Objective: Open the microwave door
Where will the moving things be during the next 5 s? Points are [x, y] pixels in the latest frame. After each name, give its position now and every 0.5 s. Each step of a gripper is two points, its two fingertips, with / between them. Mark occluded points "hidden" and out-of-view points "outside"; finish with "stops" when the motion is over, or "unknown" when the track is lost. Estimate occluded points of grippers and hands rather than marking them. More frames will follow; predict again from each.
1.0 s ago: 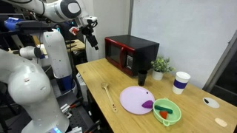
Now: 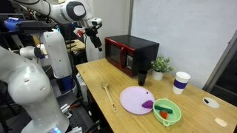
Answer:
red and black microwave door: [115, 54] [115, 54] [115, 54] [115, 54] [115, 54] [115, 54] [115, 54] [115, 54] [111, 55] stops
gripper: [101, 50]/[97, 48] [113, 55]/[108, 51] [120, 49]/[114, 47] [124, 51]/[118, 49] [125, 52]/[119, 50] [124, 52]/[121, 51] [124, 52]/[123, 52] [123, 52]/[122, 52] [114, 53]/[113, 53] [106, 44]/[103, 42] [104, 35]/[99, 33]

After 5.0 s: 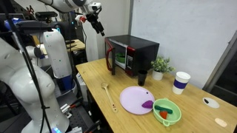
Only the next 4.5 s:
red and black microwave door: [110, 56] [110, 56] [110, 56] [110, 56] [109, 56] [106, 56] [102, 56] [99, 56] [96, 55] [94, 55]
gripper: [104, 35]/[99, 33] [115, 39]/[110, 37] [122, 44]/[117, 41] [123, 48]/[118, 45] [120, 49]/[115, 47] [114, 51]/[110, 49] [109, 49]/[104, 46] [103, 47]/[98, 44] [100, 47]/[95, 44] [97, 46]/[91, 43]

